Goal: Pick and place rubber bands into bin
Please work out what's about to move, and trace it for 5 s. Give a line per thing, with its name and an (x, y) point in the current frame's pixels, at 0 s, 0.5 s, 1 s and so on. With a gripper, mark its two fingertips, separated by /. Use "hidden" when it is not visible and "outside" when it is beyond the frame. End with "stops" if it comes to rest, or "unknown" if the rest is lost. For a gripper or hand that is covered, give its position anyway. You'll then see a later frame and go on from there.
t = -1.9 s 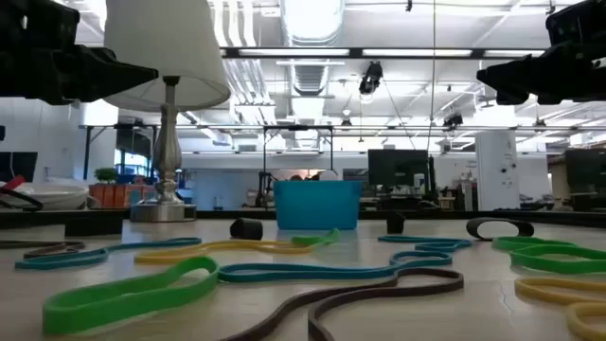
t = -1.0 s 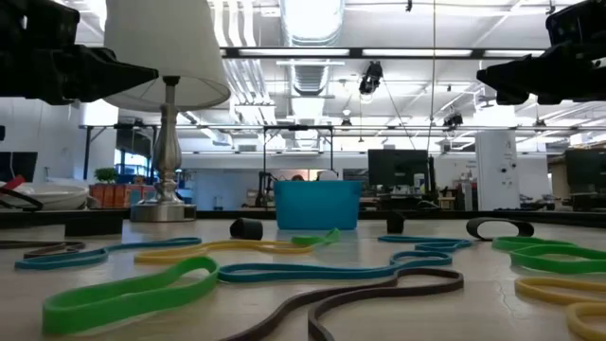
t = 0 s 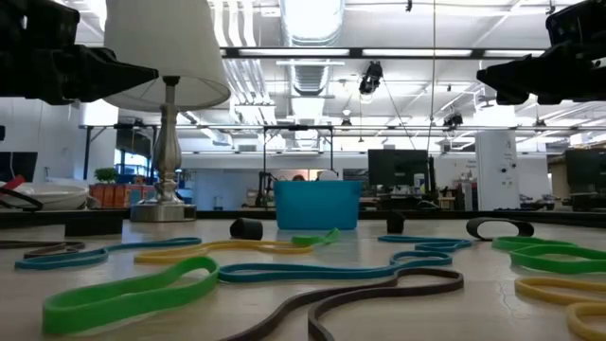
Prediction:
robot's left gripper: (158, 83)/(154, 86) (158, 83)/(154, 86) (158, 83)/(154, 86) (158, 82)/(154, 84) (156, 69)/(152, 64) (157, 86)/(152, 82) (161, 113)/(157, 113) (166, 108)/(163, 108) (170, 20)/(164, 17) (191, 16)/(180, 11) (189, 59)/(178, 61)
robot's right gripper: (485, 73)/(477, 76) (485, 73)/(477, 76) (485, 73)/(477, 76) (484, 74)/(477, 75) (486, 52)/(478, 56) (485, 78)/(477, 82) (483, 55)/(474, 64) (461, 32)/(453, 36) (442, 24)/(434, 30) (435, 26)/(429, 34) (438, 6)/(430, 14)

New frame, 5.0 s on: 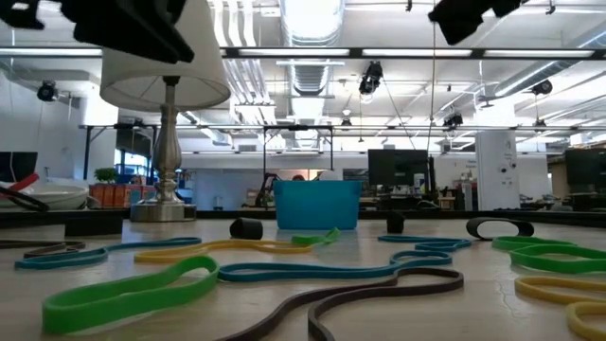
wide black rubber band: (94, 224) (94, 224) (94, 224) (94, 224) (94, 224) (94, 224) (136, 189) (184, 148) (247, 128) (302, 141) (315, 165)
robot's left gripper: (189, 59)/(178, 61) (107, 124)/(97, 127) (103, 162)/(97, 166) (92, 195)/(87, 203) (87, 207)/(83, 216) (94, 225)/(89, 233) (85, 228)/(85, 229) (153, 175)/(153, 175) (265, 122)/(265, 122) (305, 149)/(305, 149) (317, 169)/(318, 171)
robot's right gripper: (438, 6)/(430, 14) outside outside outside outside outside outside outside outside outside outside/(430, 3)

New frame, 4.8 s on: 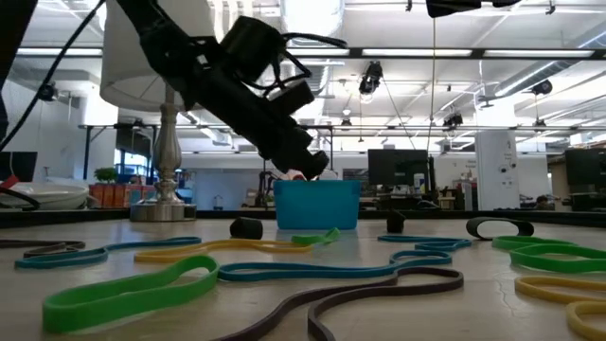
wide black rubber band: (500, 228) (500, 228) (500, 228) (500, 228) (500, 228) (500, 228) (500, 228) (497, 228) (474, 182) (401, 136) (337, 130)
robot's left gripper: (316, 169)/(316, 169) (311, 165)/(315, 168) (264, 124)/(263, 126) (187, 109)/(180, 111) (174, 82)/(173, 92) (162, 55)/(161, 66) (157, 50)/(156, 61) (157, 50)/(156, 61) (157, 52)/(156, 63) (157, 52)/(156, 63) (156, 57)/(155, 68)
robot's right gripper: outside (440, 1)/(431, 4) (457, 78)/(447, 81) (480, 152)/(472, 151) (480, 184)/(475, 178) (500, 211)/(494, 202) (500, 217)/(495, 208) (495, 223)/(491, 216) (479, 191)/(479, 191) (392, 106)/(392, 106) (331, 136)/(331, 136)

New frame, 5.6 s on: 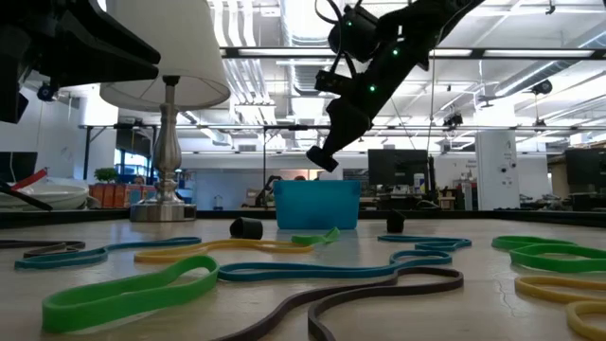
wide black rubber band: (246, 228) (246, 228) (246, 228) (246, 228) (246, 228) (248, 226) (276, 173) (289, 146) (305, 135) (318, 153) (319, 169)
robot's left gripper: (156, 57)/(155, 68) (151, 98)/(143, 109) (181, 162)/(171, 173) (225, 201)/(218, 214) (244, 210)/(238, 222) (246, 215)/(246, 216) (273, 161)/(273, 161) (287, 105)/(287, 105) (301, 119)/(301, 119) (318, 152)/(318, 152) (314, 156)/(314, 156)
robot's right gripper: (321, 157)/(322, 157) (316, 152)/(317, 150) (336, 119)/(332, 120) (363, 74)/(357, 73) (379, 31)/(373, 31) (378, 30)/(373, 30) (383, 39)/(378, 39) (389, 47)/(385, 47) (390, 48)/(386, 47) (392, 53)/(388, 52) (393, 55)/(389, 55)

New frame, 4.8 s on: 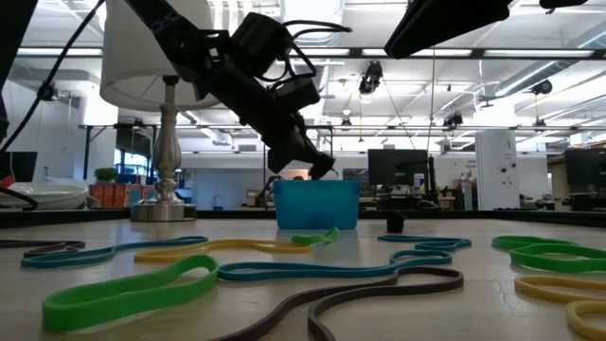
robot's left gripper: (316, 157)/(316, 157) (312, 157)/(313, 160) (298, 150)/(299, 155) (253, 86)/(252, 90) (193, 73)/(188, 74) stops
robot's right gripper: (393, 55)/(389, 55) (393, 55)/(389, 54) (405, 101)/(401, 99) (410, 162)/(408, 158) (397, 194)/(396, 184) (393, 199)/(395, 190) (405, 210)/(407, 201) (400, 209)/(402, 200) (396, 213)/(399, 205) (394, 217)/(397, 209) (394, 219)/(397, 212)

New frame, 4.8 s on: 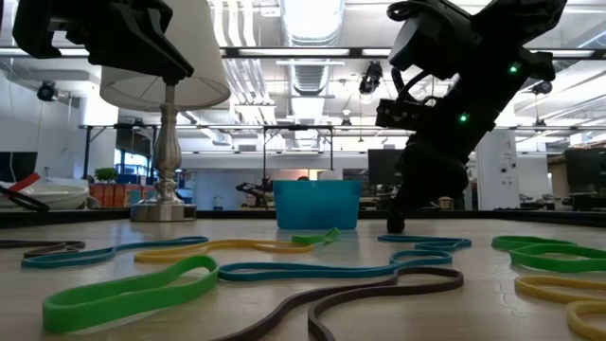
wide black rubber band: (396, 223) (396, 223) (395, 223) (397, 223) (393, 201) (390, 179) (373, 141) (356, 103) (337, 80) (313, 113) (316, 131)
robot's right gripper: (392, 217)/(396, 210) (393, 219)/(396, 212) (393, 218)/(396, 213) (398, 218)/(398, 218) (402, 216)/(402, 215) (394, 170)/(394, 169) (383, 110)/(383, 110) (368, 62)/(368, 62) (340, 68)/(340, 68) (315, 108)/(315, 108) (323, 131)/(323, 131)

